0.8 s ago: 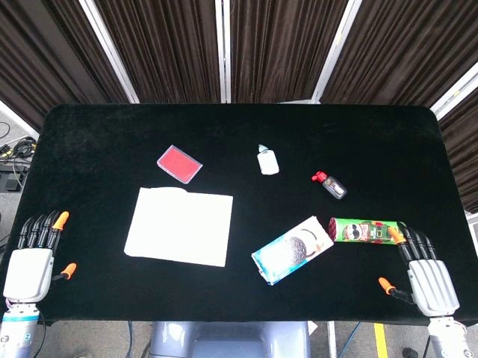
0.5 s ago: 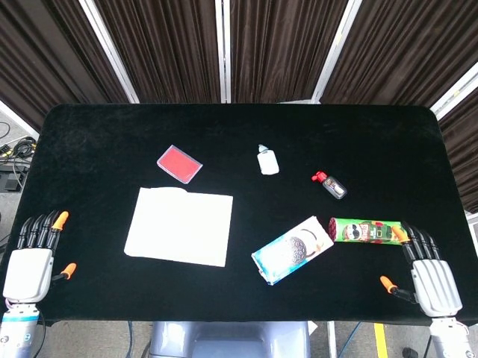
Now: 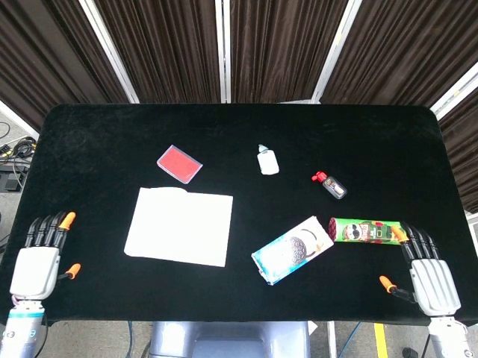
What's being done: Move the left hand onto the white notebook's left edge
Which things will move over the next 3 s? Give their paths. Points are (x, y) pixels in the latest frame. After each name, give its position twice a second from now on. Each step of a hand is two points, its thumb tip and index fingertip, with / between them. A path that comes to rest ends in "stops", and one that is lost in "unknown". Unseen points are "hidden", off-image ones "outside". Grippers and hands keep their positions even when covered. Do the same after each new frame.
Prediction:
white notebook: (179, 226) (179, 226) (179, 226) (180, 226) (184, 222) (193, 225) (203, 229)
left robot hand: (78, 265)/(73, 213) (114, 261)/(121, 213) (137, 257)/(150, 216) (144, 256)/(158, 213) (149, 250)/(164, 211) (160, 243)/(175, 207) (178, 238)/(194, 206)

